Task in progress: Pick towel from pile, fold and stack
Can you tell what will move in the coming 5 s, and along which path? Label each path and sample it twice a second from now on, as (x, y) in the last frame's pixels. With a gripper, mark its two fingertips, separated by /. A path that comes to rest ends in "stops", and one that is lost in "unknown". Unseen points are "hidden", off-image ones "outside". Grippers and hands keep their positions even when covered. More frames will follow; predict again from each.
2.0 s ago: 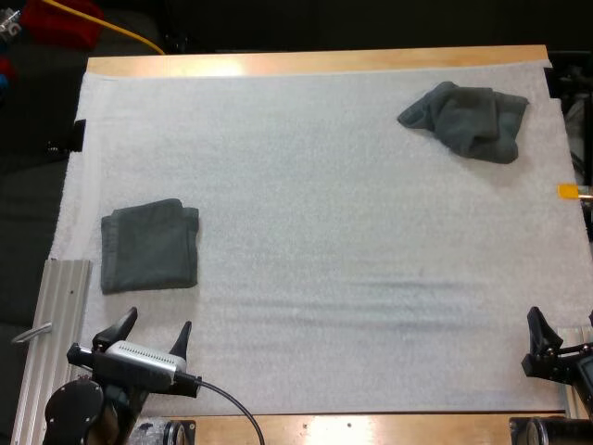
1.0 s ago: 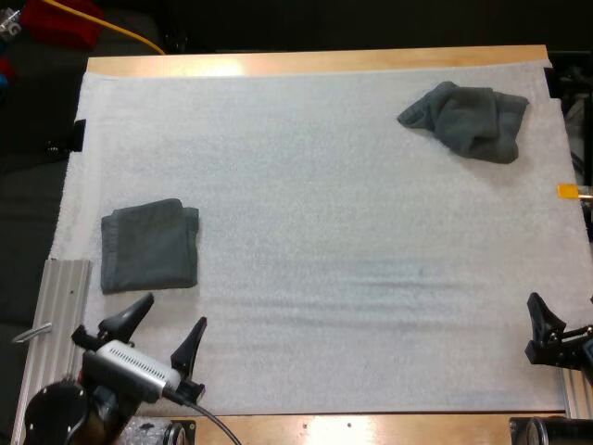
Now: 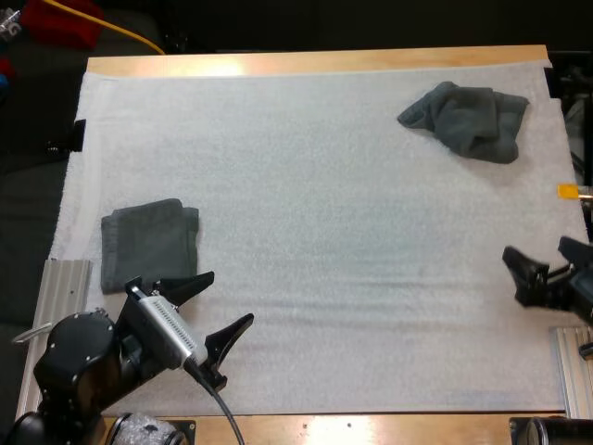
dark gray towel: (469, 121) (469, 121) (469, 121) (469, 121) (469, 121) (469, 121) (465, 120) (456, 115) (451, 125) (369, 176) (329, 224)
robot's right gripper: (508, 253)/(565, 230) (502, 190)/(554, 185) (497, 143)/(542, 151) (478, 132)/(520, 143) (467, 131)/(501, 147) (460, 126)/(487, 147) (463, 136)/(464, 137) (475, 97)/(476, 97) (463, 101)/(464, 102) (384, 162)/(385, 162) (332, 211)/(333, 211)

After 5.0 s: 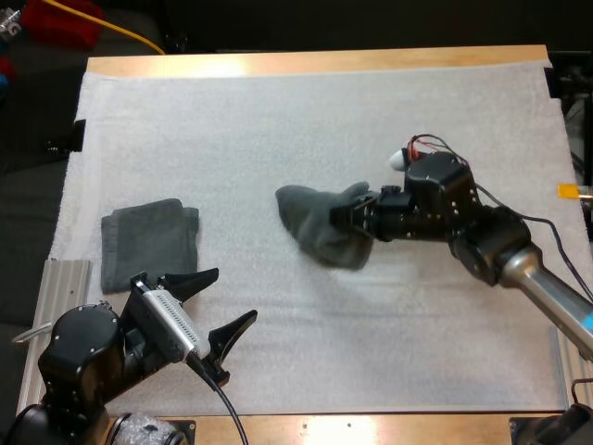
dark gray towel: (329, 224) (327, 264) (339, 293) (349, 262) (357, 242) (358, 233) (359, 225) stops
robot's left gripper: (222, 276)/(256, 311) (222, 276)/(256, 311) (222, 276)/(256, 311) (227, 280)/(259, 315) (227, 280)/(259, 315) (227, 280)/(259, 315) (227, 280)/(259, 315) (214, 305)/(250, 330) (213, 313)/(248, 337) stops
robot's right gripper: (332, 211)/(333, 211) (337, 254)/(339, 253) (351, 258)/(353, 257) (369, 206)/(371, 206) (356, 193)/(379, 195) (362, 226)/(401, 219) (394, 259)/(436, 250) (397, 276)/(439, 273) (411, 258)/(449, 269) (390, 261)/(421, 273) (394, 269)/(405, 274)

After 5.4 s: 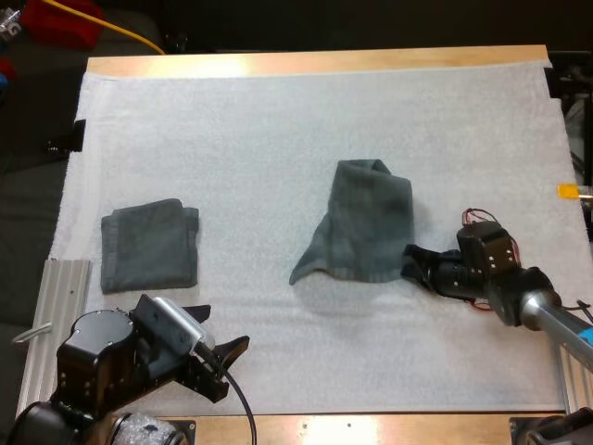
dark gray towel: (362, 226) (378, 245) (385, 251) (386, 251) (389, 252) (392, 252) (377, 273) (358, 300) (339, 339) (340, 306) (339, 283)
robot's left gripper: (215, 312)/(250, 335) (247, 303)/(278, 318) (280, 274)/(307, 279) (297, 266)/(322, 266) (310, 274)/(335, 273) (336, 291)/(342, 291) (310, 273)/(310, 273) (277, 266)/(278, 267) (260, 330)/(261, 330) (287, 283)/(288, 283) (285, 232)/(286, 232)
robot's right gripper: (409, 271)/(409, 271) (447, 297)/(448, 297) (454, 301)/(455, 301) (454, 301)/(455, 301) (454, 301)/(455, 301) (453, 302)/(454, 302) (440, 277)/(441, 277) (444, 255)/(444, 255) (417, 324)/(417, 323) (416, 263)/(417, 263) (405, 224)/(406, 224)

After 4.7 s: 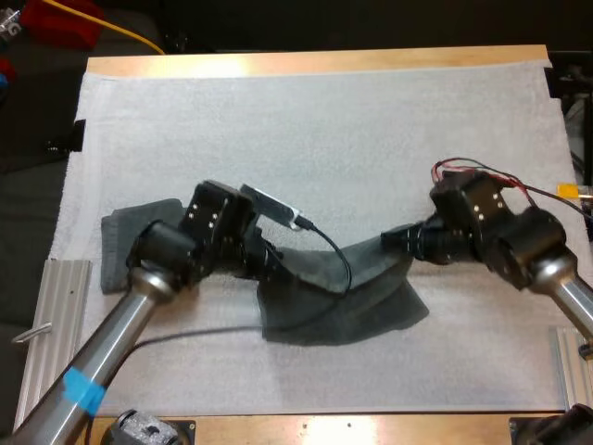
dark gray towel: (340, 292) (338, 277) (338, 265) (341, 258) (342, 254) stops
robot's left gripper: (291, 249)/(292, 249) (276, 211)/(277, 211) (273, 198)/(273, 198) (271, 188)/(272, 188) (273, 190)/(303, 183) (264, 197)/(296, 195) (241, 237)/(276, 241) (225, 282)/(261, 288) (225, 291)/(260, 298) (228, 295)/(263, 302) (229, 295)/(263, 302)
robot's right gripper: (408, 235)/(409, 235) (406, 205)/(406, 205) (410, 183)/(410, 184) (402, 166)/(403, 167) (381, 146)/(401, 153) (386, 179)/(409, 179) (399, 218)/(424, 211) (416, 269)/(441, 261) (430, 308)/(456, 303) (424, 297)/(448, 304) (415, 296)/(438, 306)

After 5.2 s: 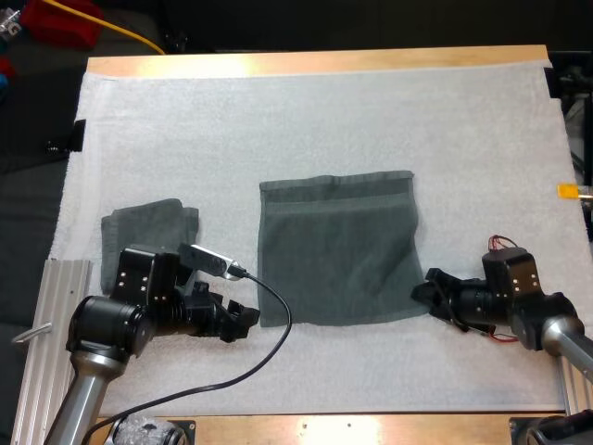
dark gray towel: (341, 250) (341, 250) (341, 250) (341, 250) (341, 250) (342, 252) (343, 255) (346, 272) (344, 264) (344, 253) (343, 243)
robot's left gripper: (229, 295)/(263, 302) (228, 299)/(263, 305) (232, 302)/(266, 304) (254, 302)/(284, 298) (270, 313)/(296, 303) (277, 313)/(296, 305) (280, 326)/(281, 325) (288, 343)/(289, 343) (289, 301)/(290, 301) (298, 257)/(299, 257) (295, 239)/(296, 238)
robot's right gripper: (414, 296)/(436, 305) (423, 304)/(425, 304) (427, 307)/(428, 308) (427, 307)/(428, 308) (427, 307)/(428, 308) (427, 307)/(428, 308) (427, 305)/(429, 306) (430, 321)/(431, 321) (415, 297)/(416, 298) (402, 264)/(403, 265) (404, 223)/(405, 224)

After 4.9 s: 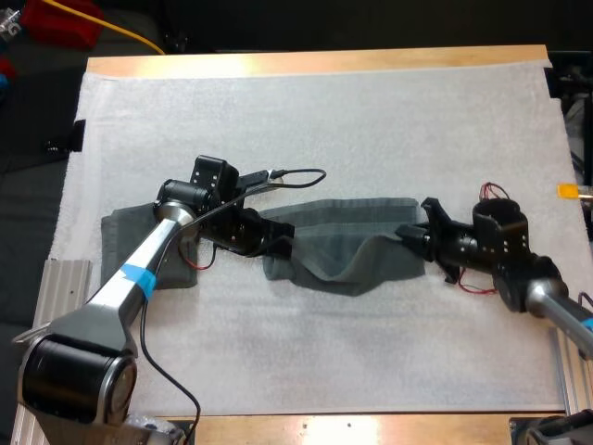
robot's left gripper: (297, 240)/(297, 240) (284, 223)/(285, 223) (282, 214)/(282, 214) (288, 223)/(314, 211) (279, 213)/(306, 207) (253, 218)/(285, 216) (242, 231)/(275, 231) (241, 233)/(275, 232) (240, 240)/(274, 239) stops
robot's right gripper: (404, 228)/(404, 229) (410, 217)/(411, 217) (415, 210)/(416, 211) (397, 173)/(411, 189) (398, 191)/(419, 201) (414, 220)/(443, 224) (438, 249)/(476, 249) (438, 255)/(477, 252) (433, 223)/(469, 220) (415, 233)/(444, 232) (396, 241)/(424, 241)

